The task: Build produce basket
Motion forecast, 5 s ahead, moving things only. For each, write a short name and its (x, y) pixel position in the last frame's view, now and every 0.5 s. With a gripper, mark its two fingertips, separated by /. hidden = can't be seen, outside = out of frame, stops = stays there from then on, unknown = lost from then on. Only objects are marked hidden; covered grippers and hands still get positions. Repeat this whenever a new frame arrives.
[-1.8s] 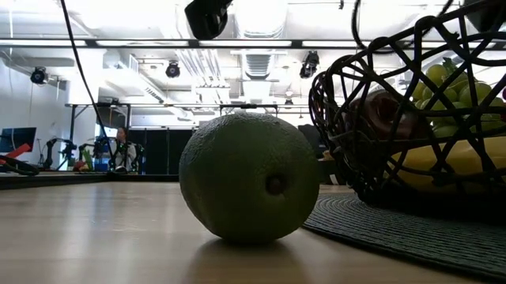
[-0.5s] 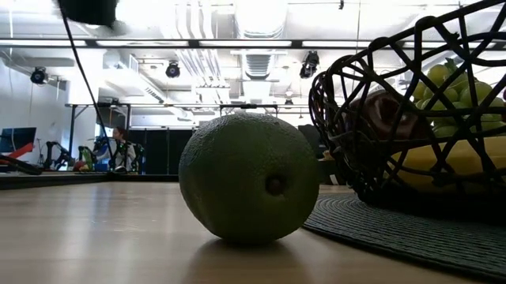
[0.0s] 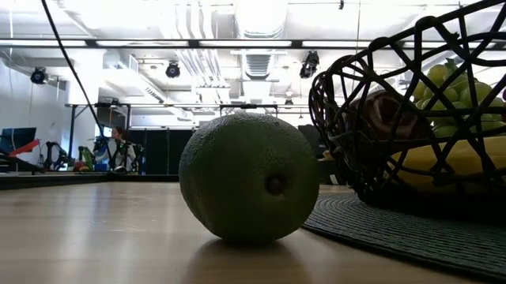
green bell pepper: hidden hidden hidden hidden hidden hidden (484, 35) (470, 70) (464, 79) (460, 79) (457, 79)
robot's left gripper: outside outside outside outside outside outside outside (424, 48)/(425, 47) (420, 11)/outside outside (152, 55)/(152, 41)
robot's right gripper: outside/(340, 8) outside/(333, 3) outside/(332, 2) outside/(332, 2) outside outside outside outside outside outside outside

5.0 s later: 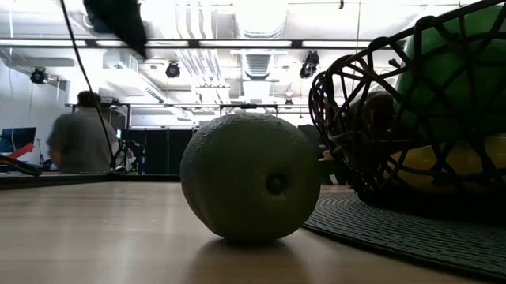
green lime: (251, 177) (263, 178) (275, 178) (288, 178) (286, 179) (284, 180) (281, 180) (290, 179) (338, 177) hidden hidden
green bell pepper: (457, 79) (464, 79) (470, 79) (477, 79) (466, 75) (455, 71) (456, 71) (465, 75) (472, 82) (467, 80) (463, 77)
dark woven basket: (423, 120) (427, 121) (432, 123) (436, 125) (431, 121) (425, 118) (426, 118) (434, 121) (443, 123) (435, 121) (427, 120)
round woven placemat: (415, 227) (420, 225) (426, 222) (431, 220) (424, 226) (418, 231) (418, 231) (425, 227) (433, 224) (424, 224) (415, 224)
robot's left gripper: (152, 55)/(152, 41) (45, 69)/(26, 34) outside outside outside outside outside outside outside outside outside
robot's right gripper: outside outside/(210, 67) (154, 159)/(236, 182) (168, 179)/(251, 196) (94, 70)/(176, 115) outside/(158, 56) (168, 125)/(232, 143) (209, 216)/(266, 204) (258, 233)/(295, 209) (204, 158)/(253, 164) outside

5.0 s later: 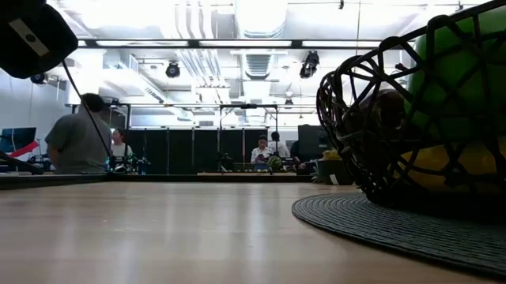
green bell pepper: (463, 77) (464, 83) (457, 90) stops
robot's left gripper: outside outside outside outside outside outside (210, 46)/(211, 20) (220, 49)/(225, 27) (220, 53)/(225, 31) stops
robot's right gripper: outside (497, 12)/outside outside outside outside outside/(400, 14) (323, 33)/(325, 47) (365, 38)/(359, 63) (395, 25)/(381, 59) (421, 39)/(417, 44) (403, 46)/(403, 46)

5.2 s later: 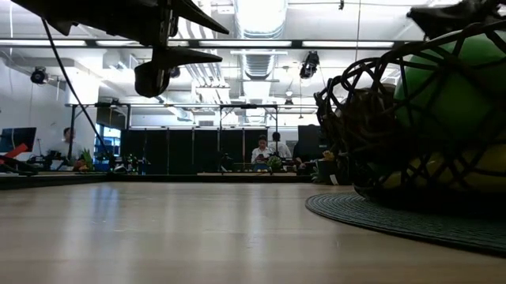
robot's left gripper: (220, 53)/(225, 31) (220, 53)/(225, 30) (220, 52)/(225, 30) (217, 47)/(220, 25) (164, 41)/(160, 23) (131, 55)/(124, 44) (121, 80)/(121, 80) (121, 76)/(121, 76) (123, 84)/(122, 84) (123, 95)/(123, 95) (124, 102)/(123, 102)
robot's right gripper: (397, 44)/(397, 44) (398, 48)/(398, 48) (394, 100)/(394, 100) stops

